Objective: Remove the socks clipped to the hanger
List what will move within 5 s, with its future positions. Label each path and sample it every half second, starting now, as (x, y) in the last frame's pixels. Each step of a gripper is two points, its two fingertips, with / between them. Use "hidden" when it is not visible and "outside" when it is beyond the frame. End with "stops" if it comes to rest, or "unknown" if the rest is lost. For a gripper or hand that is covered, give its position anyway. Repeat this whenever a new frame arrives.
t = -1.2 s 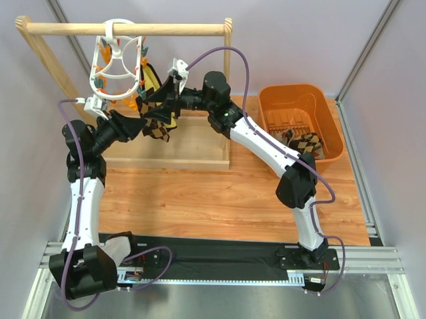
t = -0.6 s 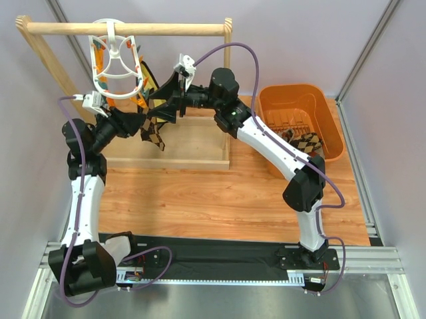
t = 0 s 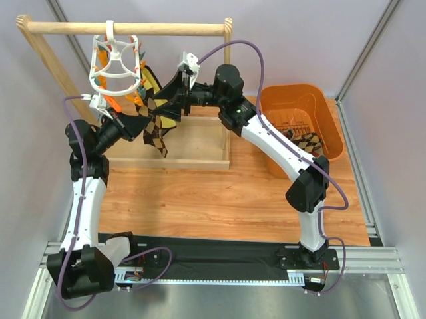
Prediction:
brown argyle sock: (153, 126) (158, 132) (157, 135) (157, 138) (158, 139) (158, 138) (158, 137) (157, 134) (161, 148) (163, 162) (166, 166)
robot's left gripper: (150, 118)/(150, 118) (154, 125)/(154, 125) (155, 129)/(155, 129) (155, 132)/(155, 132) (156, 134)/(156, 134) (156, 133)/(156, 133) (156, 133)/(156, 133) (157, 135)/(157, 135) (158, 137)/(158, 137) (163, 153)/(163, 153) (163, 153)/(163, 153)
robot's right gripper: (152, 110)/(154, 96) (153, 98)/(153, 79) (148, 102)/(147, 88) (141, 104)/(138, 91) (140, 102)/(137, 89) (138, 104)/(136, 92) (136, 102)/(134, 93) (135, 97)/(134, 94) (134, 96)/(134, 93) (135, 97)/(134, 93) (145, 107)/(144, 100)

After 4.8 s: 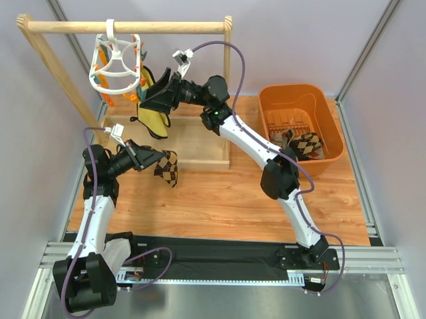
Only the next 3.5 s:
brown argyle sock: (166, 166) (168, 165) (188, 167) (217, 168) (300, 134) (298, 141) stops
robot's left gripper: (163, 154)/(163, 154) (163, 152)/(163, 152) (178, 153)/(178, 153) (171, 146)/(179, 152) (156, 169)/(173, 168) (155, 169)/(173, 170) (158, 163)/(173, 169) (160, 162)/(173, 174)
robot's right gripper: (141, 103)/(140, 95) (167, 134)/(170, 125) (169, 182)/(173, 168) (205, 170)/(205, 169) (295, 111)/(299, 111) (281, 127)/(306, 130) (269, 161)/(292, 163) (269, 170)/(289, 168)

